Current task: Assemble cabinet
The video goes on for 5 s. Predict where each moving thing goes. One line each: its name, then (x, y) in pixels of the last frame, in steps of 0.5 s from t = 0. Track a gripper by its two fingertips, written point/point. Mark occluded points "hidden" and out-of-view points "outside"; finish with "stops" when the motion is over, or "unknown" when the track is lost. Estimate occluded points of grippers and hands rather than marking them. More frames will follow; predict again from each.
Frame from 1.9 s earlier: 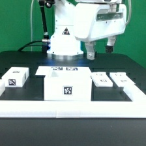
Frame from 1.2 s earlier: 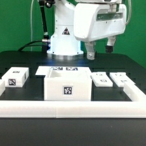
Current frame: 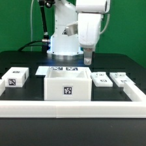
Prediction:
white cabinet body: (68, 83) (68, 83) (68, 83) (68, 83) (68, 83) (68, 83) (67, 83) (69, 85) (76, 89) (84, 91) (88, 91)
gripper: (88, 64)/(90, 58) (81, 66)/(79, 59) (81, 68)/(79, 62) (77, 76)/(76, 69) (76, 81)/(75, 73) (76, 79)/(76, 75) (76, 77)/(76, 77) (76, 77)/(76, 77) (83, 82)/(83, 81) (89, 84)/(89, 83) (99, 85)/(99, 85)

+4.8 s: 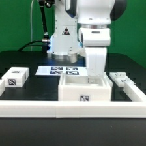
white cabinet body: (84, 91) (94, 91) (104, 91) (113, 92) stops
gripper: (90, 84)/(90, 83) (107, 85)/(106, 85) (115, 85)/(115, 84) (115, 85)/(114, 84) (117, 89)/(112, 80) (118, 87)/(111, 76) (121, 70)/(115, 63) (127, 74)/(120, 66) (126, 75)/(120, 67) (125, 80)/(119, 72) (123, 80)/(119, 75)

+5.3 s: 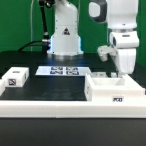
white cabinet door with handle: (122, 80) (122, 78) (118, 72) (111, 71) (110, 70) stops
gripper: (121, 78)/(120, 77) (121, 78)/(120, 77) (116, 69)/(116, 69) (110, 69)/(110, 68) (108, 68)/(107, 68) (108, 68)/(108, 67) (108, 67)/(108, 66) (108, 67)/(108, 66) (109, 67)/(108, 67) (110, 67)/(109, 67) (108, 68)/(108, 67)

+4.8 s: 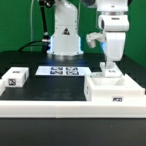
white cabinet door with handle: (111, 70) (111, 70) (111, 71) (111, 71) (112, 70) (112, 70) (111, 70) (111, 70) (112, 70) (113, 71) (113, 72)

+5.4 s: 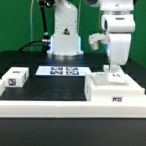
white cabinet door with handle: (115, 74) (117, 77) (119, 80) (121, 83) stops
gripper: (113, 72)/(112, 71) (114, 74)/(113, 74) (115, 77)/(114, 76) (117, 81)/(117, 80) (117, 81)/(116, 79) (119, 85)/(114, 76) (119, 81)/(114, 72) (115, 66)/(111, 59) (115, 67)/(111, 60) (113, 67)/(107, 61) (111, 69)/(105, 62)

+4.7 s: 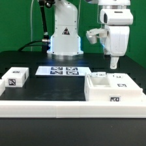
white cabinet door with handle: (102, 79) (102, 79) (102, 79) (102, 79) (102, 79) (102, 80) (103, 71) (99, 64) (96, 64) (95, 67) (94, 67)
gripper: (113, 68)/(107, 61) (107, 71)/(102, 64) (106, 79)/(102, 71) (106, 82)/(102, 73) (104, 80)/(103, 76) (104, 78)/(103, 77) (105, 70)/(105, 70) (101, 57)/(100, 57) (98, 61)/(98, 60) (97, 64)/(97, 63) (96, 64)/(96, 63)

